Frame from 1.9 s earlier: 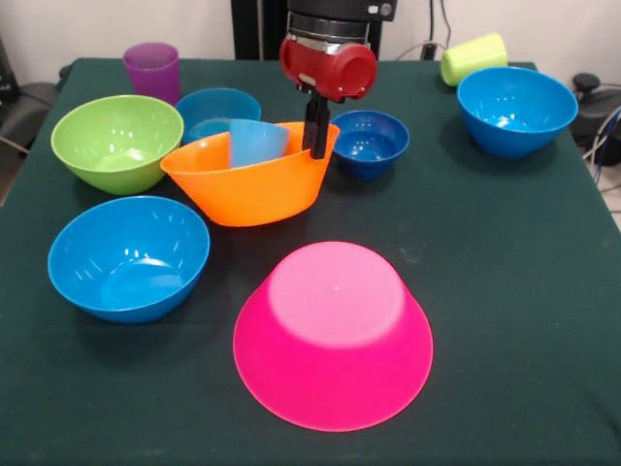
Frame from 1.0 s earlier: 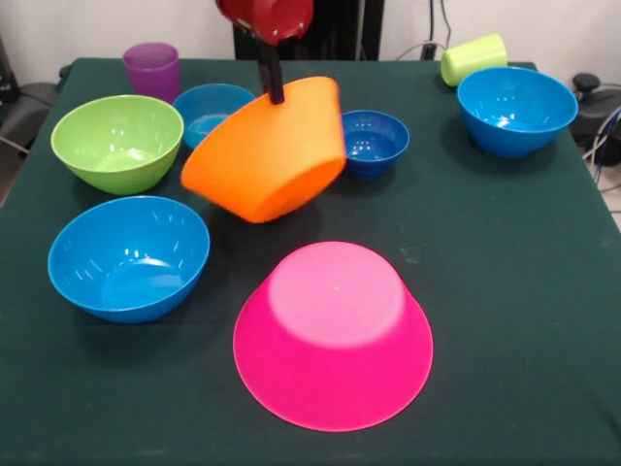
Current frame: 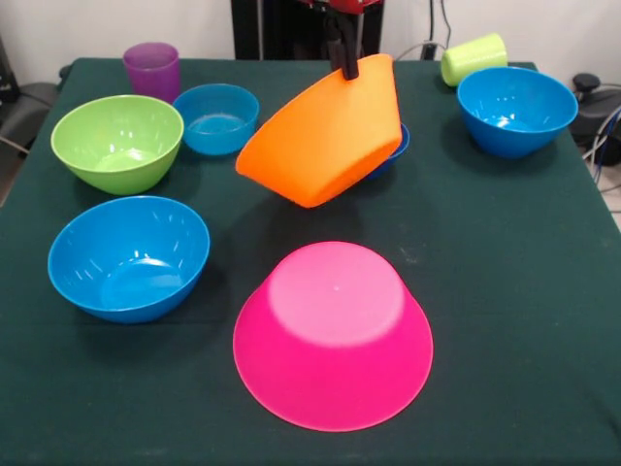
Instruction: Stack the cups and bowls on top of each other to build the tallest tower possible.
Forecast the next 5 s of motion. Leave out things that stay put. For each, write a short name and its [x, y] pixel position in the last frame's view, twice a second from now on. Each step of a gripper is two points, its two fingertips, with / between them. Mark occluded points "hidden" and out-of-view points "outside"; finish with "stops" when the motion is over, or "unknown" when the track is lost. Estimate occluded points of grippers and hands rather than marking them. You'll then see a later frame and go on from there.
orange bowl: [325, 133] [322, 136] [293, 100] [251, 76] [213, 99] [209, 119] [219, 133] [209, 158] [186, 161] [166, 141] [154, 124]
light blue cup: hidden [300, 147] [261, 104] [229, 71] [190, 86] [186, 103] [197, 116] [197, 139] [183, 139] [169, 116] [161, 98]
gripper: [347, 75]/[347, 75] [349, 83]/[349, 83] [334, 48]/[334, 48] [296, 26]/[296, 26] [266, 50]/[266, 50] [272, 80]/[272, 80] [285, 98]/[285, 98] [275, 124]/[275, 124] [247, 141]/[247, 141] [217, 106]/[217, 106] [203, 84]/[203, 84]

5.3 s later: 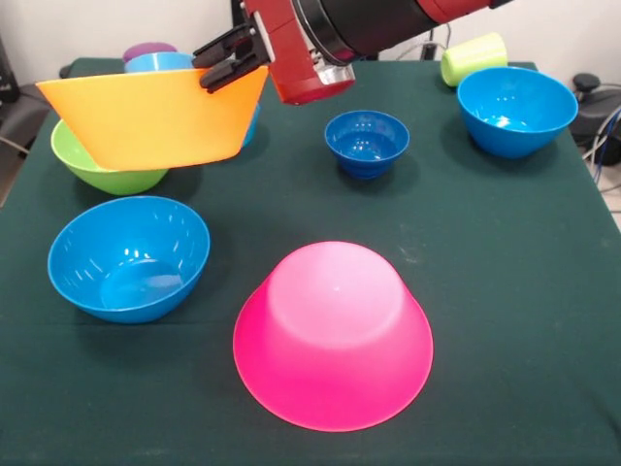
orange bowl: [155, 117] [173, 128] [211, 137] [248, 156] [270, 173] [302, 178] [329, 173] [318, 174] [303, 176] stops
light blue cup: [162, 92] [180, 103] [213, 112] [251, 135] [267, 149] hidden [305, 151] [294, 154] [280, 157] stops
large pink bowl: [333, 337] [333, 337] [333, 337] [333, 337] [337, 344] [343, 354] stops
gripper: [203, 79]/[203, 79] [213, 90]/[213, 90] [247, 94]/[247, 94] [287, 115]/[287, 115] [292, 123]/[292, 123] [300, 86]/[300, 86] [315, 61]/[315, 61] [383, 127]/[383, 127] [460, 283]/[443, 272] [478, 275]/[433, 253] [514, 201]/[465, 186]

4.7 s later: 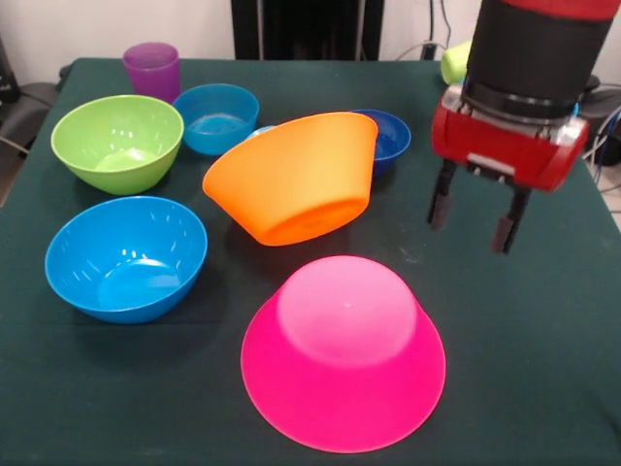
orange bowl: [295, 178] [300, 176] [306, 175] [310, 175] stops
light blue cup: [275, 159] [280, 157] [285, 156] [291, 155] stops
gripper: [491, 254]/[444, 234] [536, 156]/[484, 145] outside outside outside outside outside outside outside outside/[263, 0] [308, 4]/[281, 25]

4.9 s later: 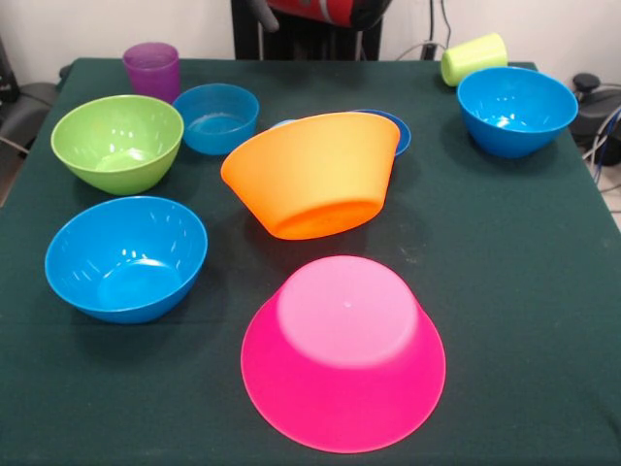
orange bowl: [313, 175] [313, 175] [313, 175] [313, 175] [313, 175] [311, 175] [298, 178] [285, 180] [280, 182] [286, 182] [309, 198]
light blue cup: [295, 153] [295, 153] [295, 153] [295, 153] [295, 153] [294, 153] [273, 160] [257, 165] [253, 166] [254, 164] [268, 163]
gripper: [305, 2]/[278, 22] [322, 18]/[295, 41] [327, 37]/[299, 62] [328, 51]/[301, 77] [323, 66]/[295, 91] [309, 93]/[280, 116] [269, 118]/[241, 134] [247, 128]/[220, 141] [238, 131]/[211, 143] [251, 129]/[224, 142] [326, 113]/[301, 131]

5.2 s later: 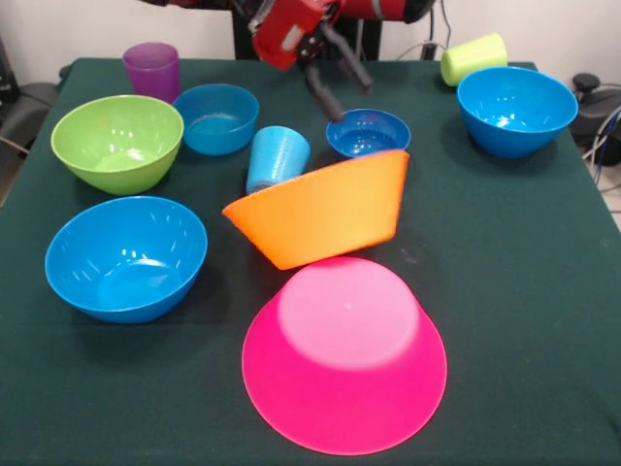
orange bowl: [322, 209] [351, 208] [333, 211] [347, 209] [324, 213] [343, 213] [331, 215] [331, 215] [339, 215] stops
light blue cup: [277, 163] [262, 165] stops
gripper: [361, 89]/[341, 112] [416, 6]/[406, 41] [361, 29]/[353, 57] [288, 108]/[276, 120] [236, 149]/[214, 148] [236, 149]/[211, 145] [294, 138]/[266, 138] [371, 100]/[356, 106] [383, 91]/[385, 90] [397, 104]/[397, 102] [429, 116]/[422, 117]

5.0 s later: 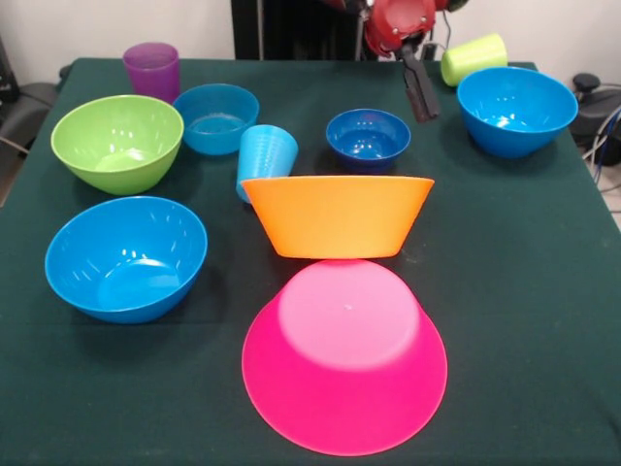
gripper: [430, 116]/[422, 118] [434, 129]/[421, 132] [424, 145]/[404, 149] [392, 155]/[370, 160] [389, 164]/[367, 171] [390, 174]/[369, 180] [390, 188]/[370, 194] [395, 192]/[375, 199] [389, 191]/[386, 192] [386, 191]/[385, 192] [366, 190]/[364, 191]

